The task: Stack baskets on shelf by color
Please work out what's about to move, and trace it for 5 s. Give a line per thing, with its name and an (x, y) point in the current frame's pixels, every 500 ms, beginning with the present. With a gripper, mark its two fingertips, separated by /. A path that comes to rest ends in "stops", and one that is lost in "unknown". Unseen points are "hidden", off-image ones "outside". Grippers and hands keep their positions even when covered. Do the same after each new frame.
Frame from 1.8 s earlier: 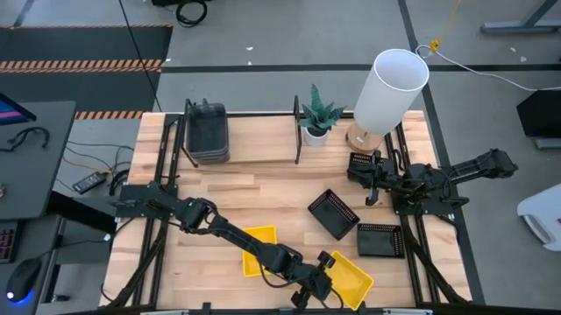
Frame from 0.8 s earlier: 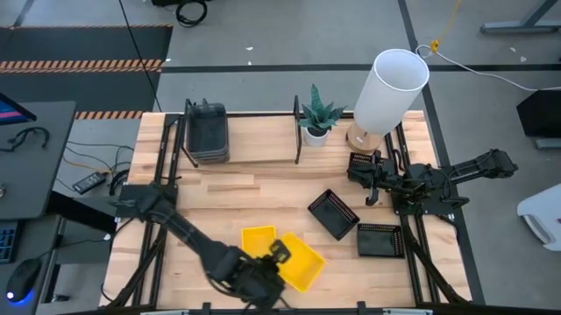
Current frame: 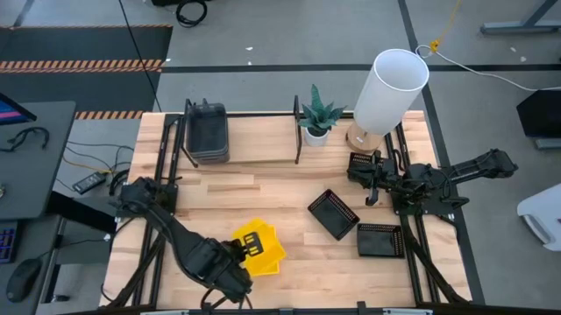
yellow basket: (259, 246) (259, 255) (263, 265) (263, 264) (262, 264) (262, 264) (262, 264) (261, 257) (259, 233) (259, 198) (262, 158)
yellow basket: (260, 251) (259, 252) (263, 264) (263, 264) (262, 264) (262, 264) (262, 264) (261, 257) (259, 234) (259, 199) (262, 160)
robot's left gripper: (240, 251)/(239, 251) (240, 259)/(240, 259) (244, 268)/(243, 269) (251, 266)/(244, 269) (263, 271)/(261, 279) (263, 287)/(262, 295) (265, 282)/(264, 298) (260, 277)/(260, 286) (251, 256)/(251, 257) (250, 224)/(250, 224) (263, 182)/(263, 183)

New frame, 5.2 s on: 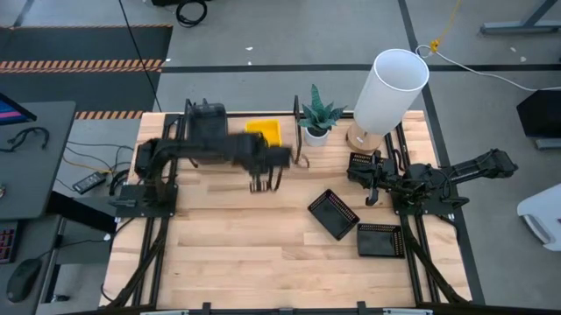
yellow basket: (264, 143) (261, 136) (256, 135) (248, 138) stops
yellow basket: (264, 144) (261, 138) (256, 137) (248, 140) stops
robot's left gripper: (261, 165)/(262, 167) (258, 144)/(259, 146) (249, 155)/(249, 157) (241, 155)/(241, 161) (251, 145)/(252, 156) (289, 186)/(289, 196) (307, 202)/(306, 211) (305, 219)/(302, 227) (266, 211)/(265, 220) (240, 206)/(240, 214) (218, 183)/(219, 190)
robot's right gripper: (346, 170)/(347, 169) (346, 170)/(347, 169) (347, 170)/(347, 169) (347, 170)/(347, 169) (347, 170)/(347, 169) (347, 170)/(347, 169) (347, 170)/(347, 169) (347, 170)/(347, 169) (347, 170)/(347, 169) (360, 154)/(360, 153) (350, 158)/(350, 158)

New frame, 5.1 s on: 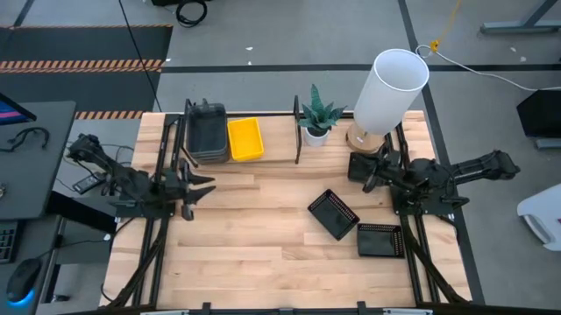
black perforated basket: (370, 170) (370, 170) (370, 170) (370, 170) (370, 170) (370, 170) (370, 168) (368, 168) (365, 163) (355, 167) (346, 170)
robot's right gripper: (351, 154)/(351, 153) (342, 160)/(342, 160) (339, 165)/(340, 164) (339, 163)/(345, 159) (343, 159)/(350, 156) (346, 162)/(353, 160) (345, 167)/(352, 164) (345, 169)/(352, 166) (347, 172)/(349, 172) (346, 178)/(346, 178) (338, 182)/(338, 182)

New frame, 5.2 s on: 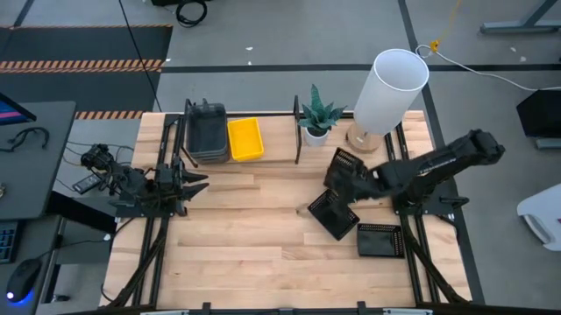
black perforated basket: (343, 171) (337, 200) (336, 209) (335, 211) (332, 211) stops
robot's right gripper: (335, 191)/(335, 191) (343, 228)/(343, 228) (344, 234)/(344, 233) (342, 234)/(342, 233) (335, 232)/(335, 230) (323, 236)/(323, 230) (336, 248)/(338, 244) (353, 242)/(358, 240) (362, 245)/(367, 242) stops

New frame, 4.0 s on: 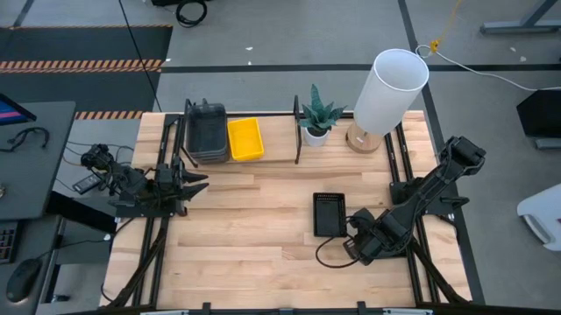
black perforated basket: (383, 242) (382, 238) (380, 234) (379, 230) (365, 222) (351, 214) (338, 209) (335, 216) stops
robot's right gripper: (362, 245)/(367, 242) (360, 247)/(365, 244) (359, 245)/(364, 242) (362, 243)/(363, 243) (361, 239)/(362, 239) (338, 226)/(339, 226) (333, 234)/(333, 233) (330, 240)/(330, 238) (331, 242)/(331, 238) (333, 247)/(334, 239) (325, 248)/(327, 235)

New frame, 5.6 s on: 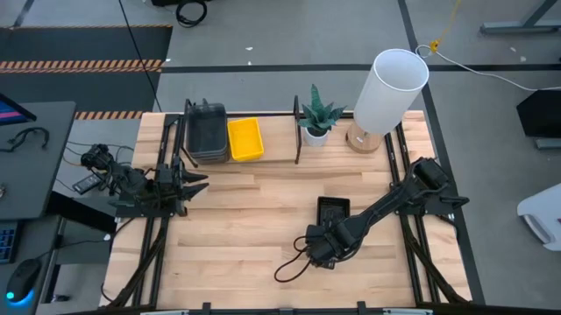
black perforated basket: (333, 219) (333, 216) (312, 214) (291, 195) (280, 171) (276, 156) (271, 151) (269, 150) (274, 146) (279, 142) (281, 141)
black perforated basket: (333, 219) (333, 217) (312, 215) (291, 196) (280, 172) (276, 157) (271, 151) (269, 151) (274, 147) (279, 142) (281, 141)
black perforated basket: (333, 219) (333, 216) (312, 214) (291, 194) (280, 170) (276, 155) (271, 150) (270, 149) (275, 145) (280, 141) (281, 140)
robot's right gripper: (321, 246)/(324, 234) (324, 242)/(325, 238) (311, 240)/(311, 239) (285, 224)/(285, 223) (271, 198)/(271, 197) (269, 176)/(269, 175) (262, 173)/(262, 172) (262, 172)/(262, 171) (269, 161)/(269, 160) (274, 160)/(274, 158) (273, 159)/(273, 156)

